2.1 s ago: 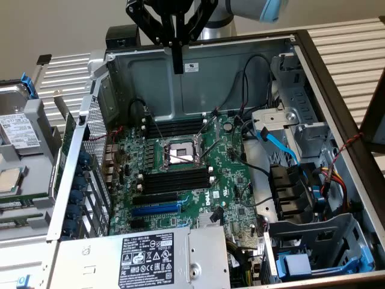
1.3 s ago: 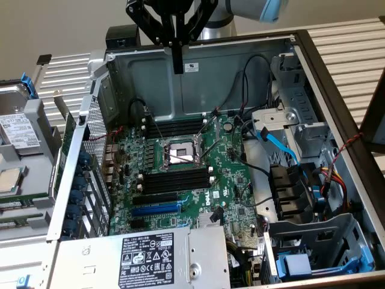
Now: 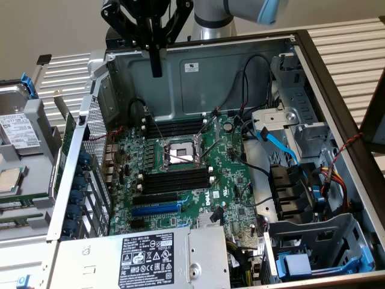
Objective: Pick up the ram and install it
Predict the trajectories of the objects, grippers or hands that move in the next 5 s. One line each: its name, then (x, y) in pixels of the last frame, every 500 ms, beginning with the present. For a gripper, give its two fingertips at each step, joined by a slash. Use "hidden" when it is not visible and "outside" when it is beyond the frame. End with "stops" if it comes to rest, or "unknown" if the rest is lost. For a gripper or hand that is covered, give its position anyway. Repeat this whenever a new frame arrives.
black two-finger gripper: (155, 77)/(160, 76) (146, 79)/(151, 79) (134, 82)/(138, 81) (120, 84)/(125, 84) (105, 87)/(110, 86) (90, 89)/(95, 88) (75, 92)/(80, 91) (60, 94)/(65, 94) (44, 97)/(50, 96) (29, 99)/(34, 99) outside

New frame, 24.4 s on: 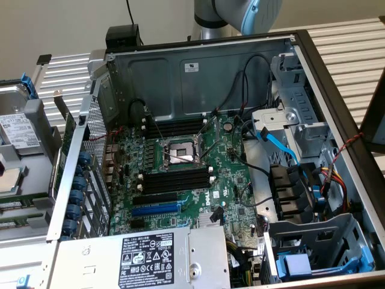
black two-finger gripper: (0, 176)/(2, 172) (1, 180)/(4, 175) (3, 183)/(6, 178) (3, 184)/(6, 180) (5, 189)/(8, 184) (6, 192)/(9, 187) (7, 196)/(10, 191) (7, 199)/(11, 194) (7, 204)/(12, 196) (7, 210)/(14, 195) (8, 212)/(15, 197)

